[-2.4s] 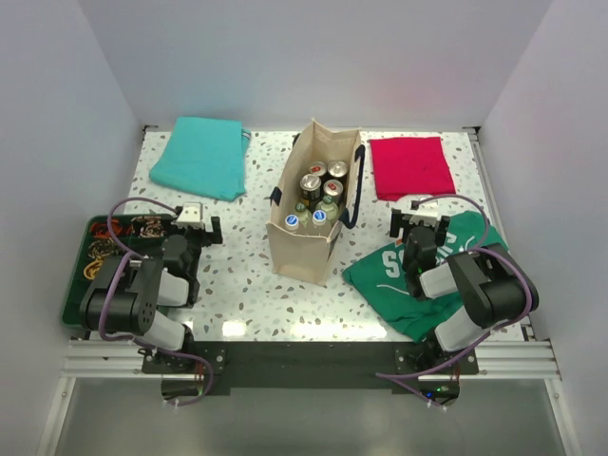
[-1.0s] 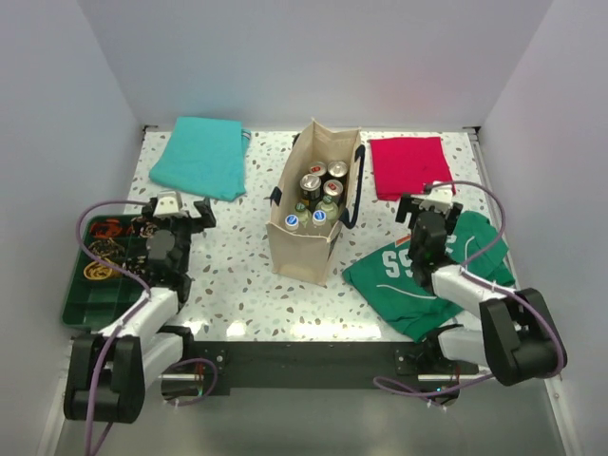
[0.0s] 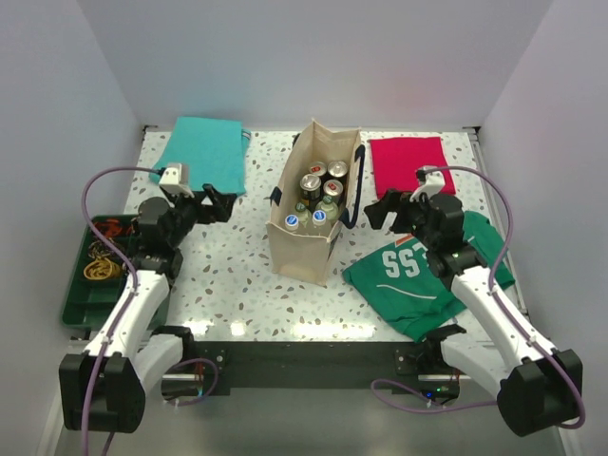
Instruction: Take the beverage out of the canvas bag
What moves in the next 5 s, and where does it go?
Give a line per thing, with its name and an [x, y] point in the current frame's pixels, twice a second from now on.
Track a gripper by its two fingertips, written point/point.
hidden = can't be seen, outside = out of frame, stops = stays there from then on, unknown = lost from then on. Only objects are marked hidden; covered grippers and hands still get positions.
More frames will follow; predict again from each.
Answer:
robot's left gripper: [206, 193]/[235, 195] [228, 177]/[256, 181] [225, 173]/[256, 179] [224, 172]/[255, 183] [233, 178]/[261, 192] [245, 180]/[271, 195] [255, 176]/[280, 194] [285, 179]/[308, 202] [278, 175]/[305, 197] [293, 178]/[316, 203] [302, 187]/[325, 213]
robot's right gripper: [366, 208]/[394, 207] [368, 187]/[399, 188] [374, 192]/[406, 191] [365, 195]/[396, 193] [351, 201]/[373, 198] [343, 209]/[358, 206] [342, 218]/[352, 215] [345, 238]/[357, 233] [339, 197]/[353, 195] [341, 217]/[348, 215] [344, 235]/[350, 232]

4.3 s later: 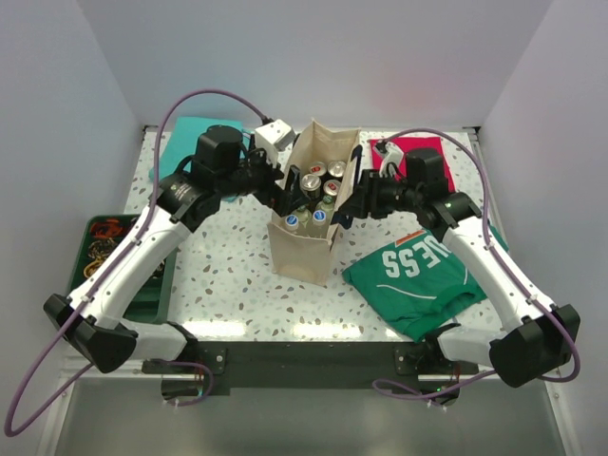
clear water bottle with blue cap: [318, 236] [318, 236] [318, 236] [318, 236] [318, 236] [318, 236] [318, 236] [318, 234] [318, 231] [318, 224] [318, 213]
robot's left gripper: [285, 177]/[310, 199] [300, 186]/[323, 211] [300, 198]/[323, 222] [307, 199]/[330, 221] [315, 207]/[331, 227] [319, 213]/[329, 228] [320, 216]/[327, 225] [319, 215]/[326, 225] [319, 209]/[326, 219] [320, 199]/[327, 209] [317, 193]/[325, 203]
robot's right gripper: [339, 209]/[349, 208] [344, 229]/[349, 227] [345, 242]/[352, 238] [347, 242]/[356, 238] [349, 240]/[358, 235] [349, 237]/[358, 232] [349, 236]/[358, 231] [355, 223]/[366, 218] [354, 216]/[365, 213] stops

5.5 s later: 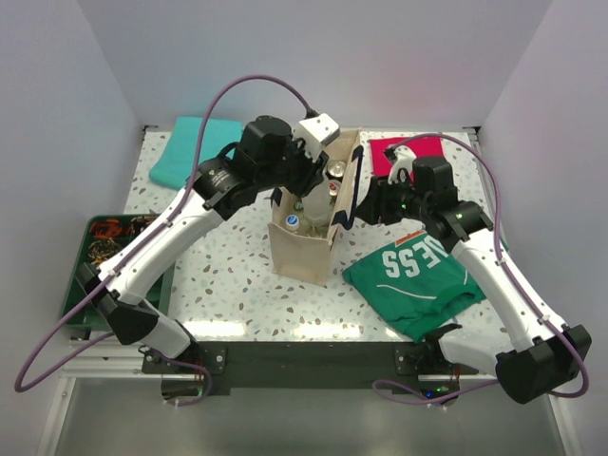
clear water bottle with blue cap: [316, 199] [308, 184] [305, 163] [290, 144] [250, 133] [241, 149] [254, 158] [254, 165] stops
robot's left gripper: [313, 167]/[323, 177] [310, 148]/[320, 158] [306, 127]/[318, 137] [295, 110]/[309, 120] [246, 79]/[262, 86] [236, 111]/[249, 115] [248, 121]/[260, 125] [249, 128]/[260, 131] [246, 132]/[257, 133] stops

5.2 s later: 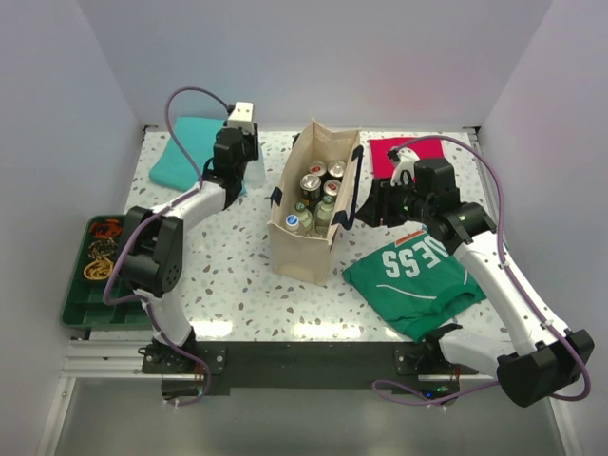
robot's left gripper: [243, 135]/[254, 136] [231, 123]/[258, 125] [249, 98]/[281, 114] [294, 140]/[317, 170] [298, 170]/[318, 198] [303, 186]/[324, 212] [297, 187]/[321, 211] [302, 192]/[325, 218] [303, 194]/[325, 219] [300, 200]/[323, 223] [289, 203]/[314, 227]
robot's right gripper: [357, 214]/[371, 211] [356, 214]/[371, 211] [348, 206]/[363, 204] [341, 212]/[350, 211] [340, 221]/[347, 217] [337, 229]/[345, 224] [336, 237]/[343, 231] [332, 242]/[339, 235] [330, 243]/[338, 235] [330, 244]/[340, 234] [331, 237]/[344, 226]

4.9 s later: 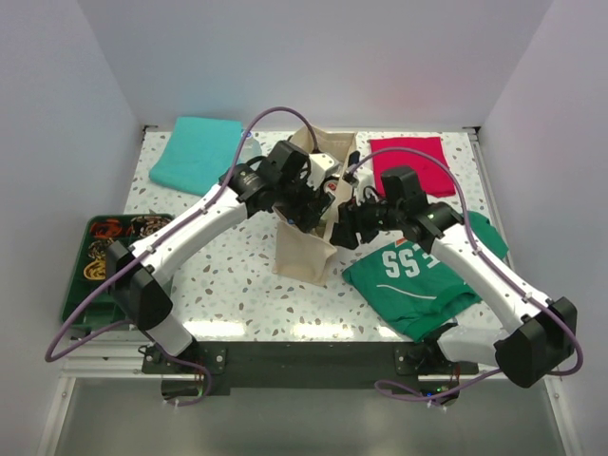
robot's left gripper: [292, 201]/[317, 224] [288, 205]/[312, 229] [286, 209]/[310, 233] [287, 211]/[311, 233] [285, 213]/[309, 235] [284, 215]/[308, 236] [284, 218]/[307, 238] [289, 224]/[301, 235] stops
robot's right gripper: [331, 240]/[343, 230] [331, 226]/[346, 216] [331, 220]/[346, 210] stops

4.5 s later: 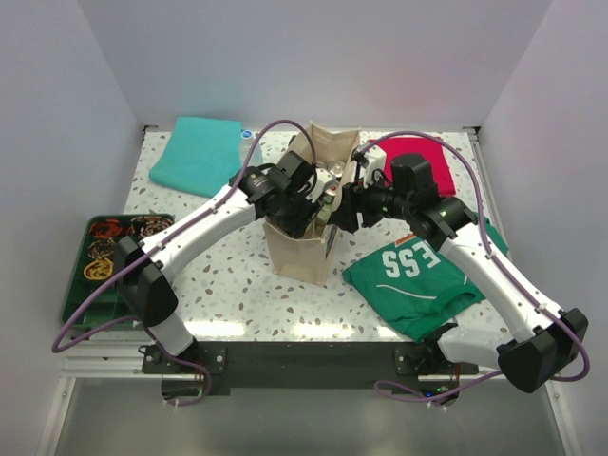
robot's left gripper: [289, 224]/[301, 235] [288, 224]/[301, 235] [288, 224]/[301, 234] [290, 216]/[294, 219] [290, 209]/[293, 212] [282, 213]/[305, 231] [288, 226]/[300, 236] stops

